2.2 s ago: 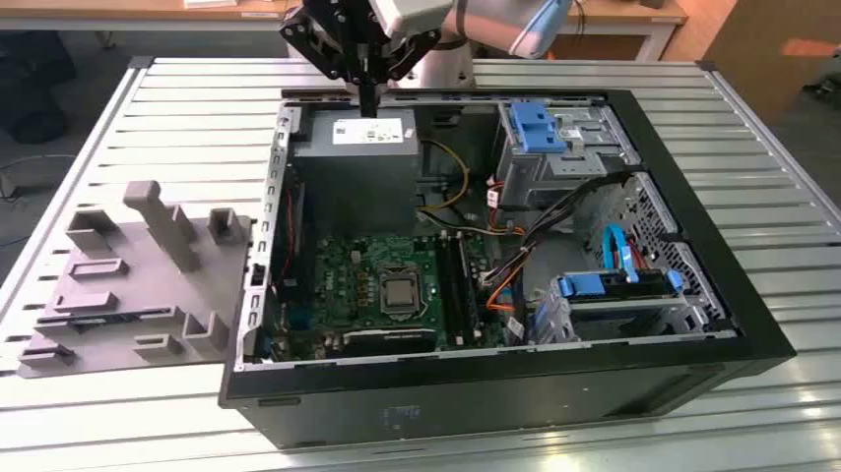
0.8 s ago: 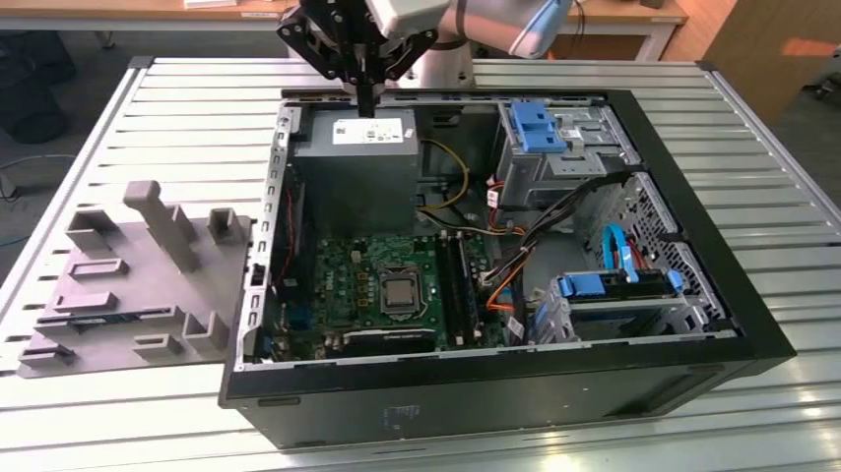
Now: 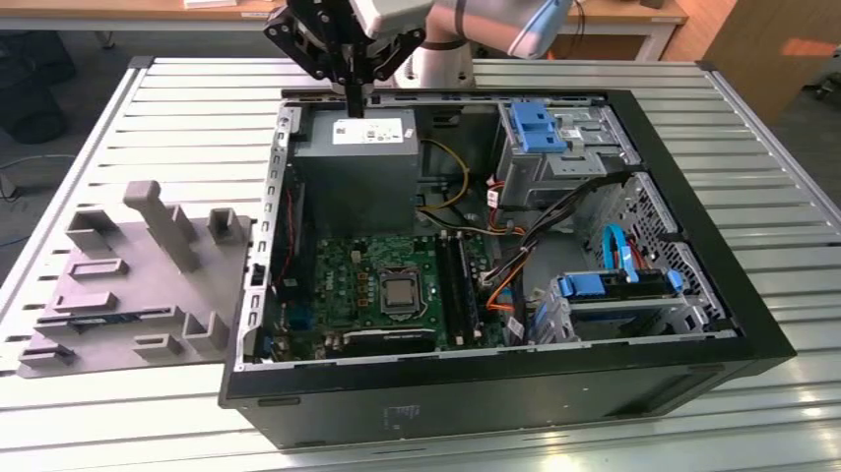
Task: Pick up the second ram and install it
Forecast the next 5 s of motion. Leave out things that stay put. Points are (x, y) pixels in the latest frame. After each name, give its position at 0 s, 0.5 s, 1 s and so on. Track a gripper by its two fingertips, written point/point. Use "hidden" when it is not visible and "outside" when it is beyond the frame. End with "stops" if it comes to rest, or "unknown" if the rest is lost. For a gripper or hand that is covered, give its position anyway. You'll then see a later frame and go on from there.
black two-finger gripper: (352, 117)/(360, 117) (345, 117)/(353, 117) (337, 117)/(345, 117) (330, 117)/(338, 117) (322, 117)/(330, 117) (315, 118)/(323, 118) (307, 118)/(315, 118) (298, 119)/(305, 119) (284, 121)/(291, 121) (267, 122)/(275, 122) (248, 123)/(256, 123)

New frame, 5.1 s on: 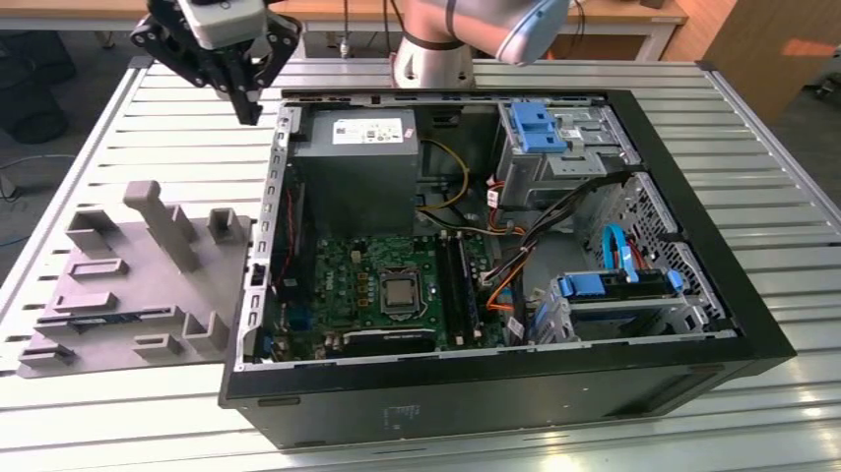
black two-finger gripper: (244, 123)/(252, 123) (226, 124)/(234, 124) (212, 126)/(220, 126) (200, 128)/(208, 128) (187, 132)/(194, 132) (176, 137)/(184, 137) (170, 140)/(178, 141) (170, 140)/(178, 141) (164, 146)/(172, 146) (156, 152)/(164, 152) (145, 160)/(153, 160)

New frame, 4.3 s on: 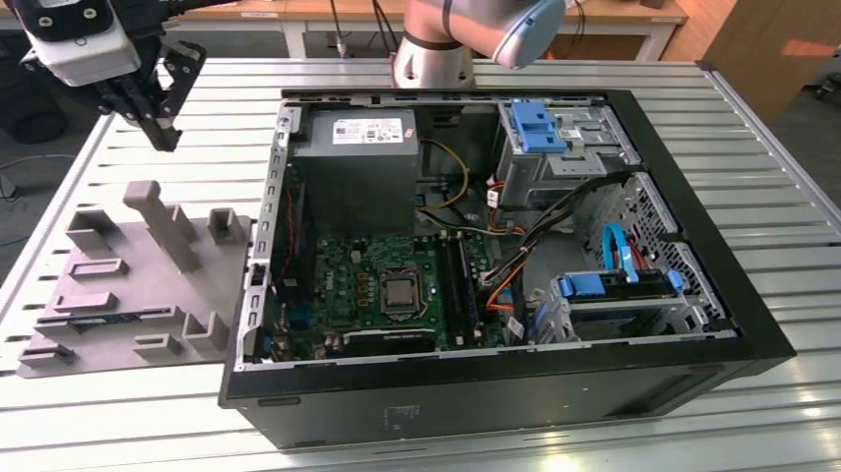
black two-finger gripper: (160, 149)/(168, 149) (150, 157)/(158, 157) (140, 164)/(147, 164) (130, 169)/(138, 169) (121, 175)/(129, 175) (112, 181)/(120, 181) (99, 185)/(107, 186) (87, 190)/(95, 190) (78, 197)/(85, 198) (72, 203)/(80, 205) (68, 209)/(75, 211)

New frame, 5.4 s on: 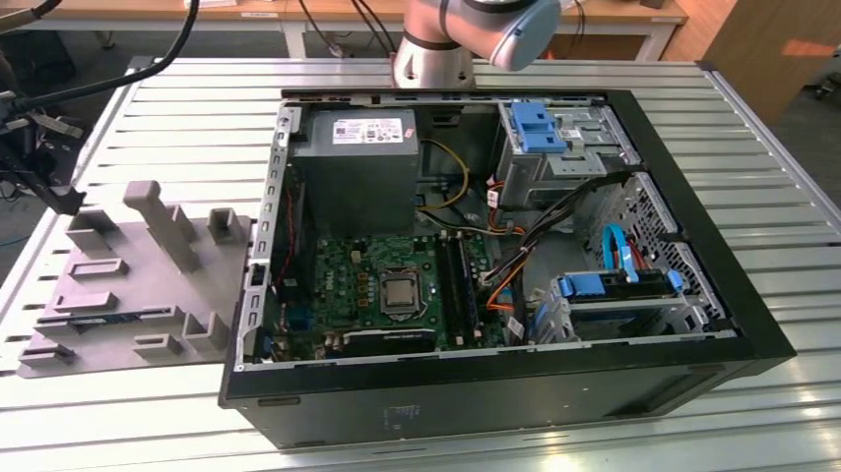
black two-finger gripper: (64, 212)/(72, 214) (64, 219)/(72, 220) (64, 226)/(72, 227) (64, 233)/(72, 234) (63, 240)/(71, 241) (63, 248)/(71, 249) (63, 255)/(71, 257) (63, 263)/(71, 264) (63, 268)/(71, 270) stops

